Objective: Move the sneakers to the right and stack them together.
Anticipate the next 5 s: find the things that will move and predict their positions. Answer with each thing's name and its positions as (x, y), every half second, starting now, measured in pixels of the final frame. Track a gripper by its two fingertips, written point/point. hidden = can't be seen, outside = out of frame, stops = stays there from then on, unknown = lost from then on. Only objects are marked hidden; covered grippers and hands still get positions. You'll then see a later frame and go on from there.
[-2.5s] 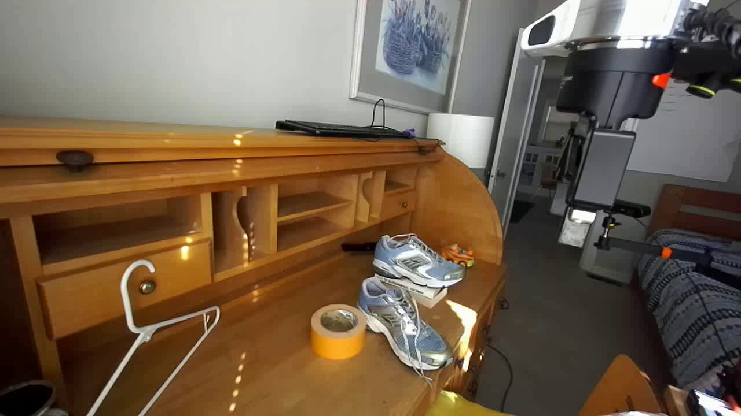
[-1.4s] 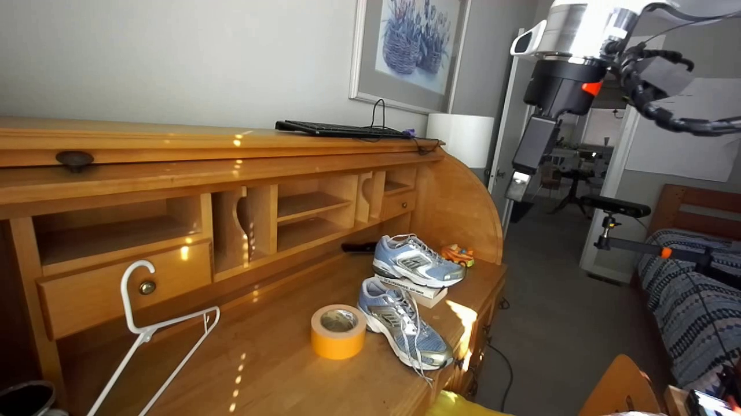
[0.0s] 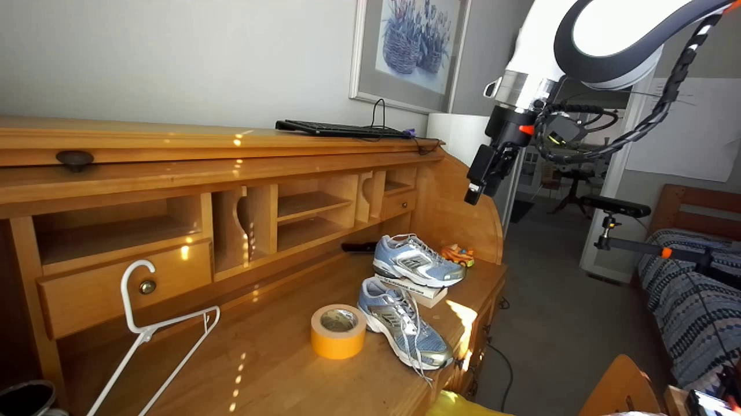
gripper: (487, 196)/(471, 204) (471, 207)/(454, 215) (466, 217)/(447, 226) (471, 222)/(452, 230) (469, 218)/(450, 226) (447, 215)/(430, 227) (413, 224)/(400, 237) (404, 236)/(391, 249) (400, 249)/(390, 258) (397, 255)/(394, 257) (401, 249)/(399, 250)

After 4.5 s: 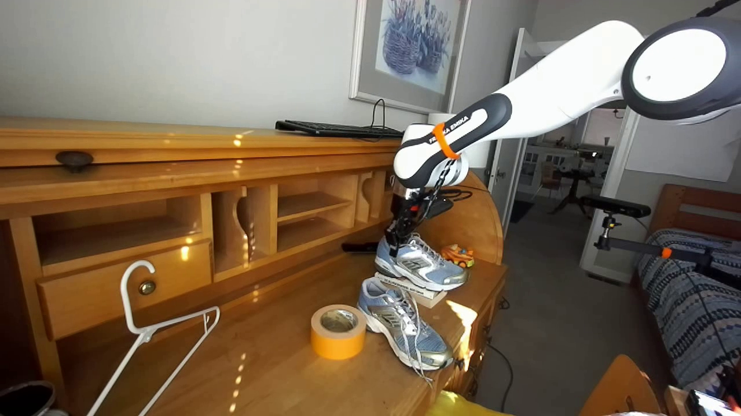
blue and white sneaker: (418, 263) (423, 262) (436, 258) (450, 255) (465, 255) (467, 261) (456, 269) stops
gripper: (397, 255)/(395, 256) (401, 249)/(399, 250) (401, 246)/(399, 247) (429, 244)/(427, 244) (444, 241)/(443, 242) (447, 248)/(446, 249) (445, 244)/(436, 249) (434, 237)/(418, 244) (412, 260)/(395, 268) (401, 281)/(384, 293) (401, 290)/(394, 296)

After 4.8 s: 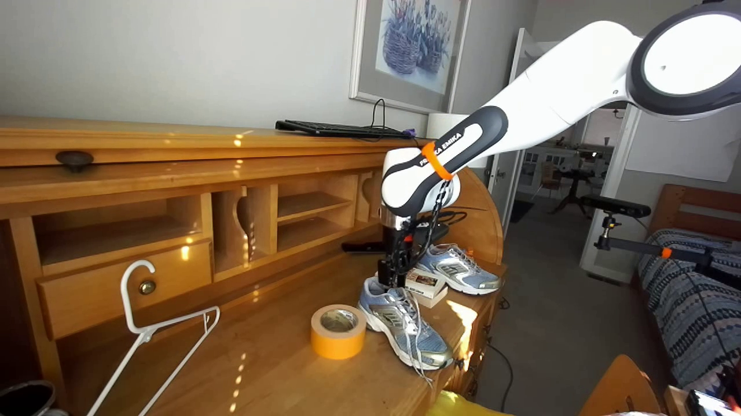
blue and white sneaker with loose laces: (403, 324) (406, 319) (418, 303) (422, 282) (448, 264) (473, 248) (487, 241) (479, 240) (470, 239) (462, 238) (456, 238)
gripper: (401, 288)/(390, 298) (401, 287)/(399, 288) (408, 272)/(407, 272) (411, 250)/(411, 250) (433, 227)/(433, 227) (464, 221)/(463, 221) (475, 214)/(475, 215) (464, 214)/(464, 215) (461, 218)/(461, 219) (451, 214)/(451, 215) (446, 215)/(445, 215)

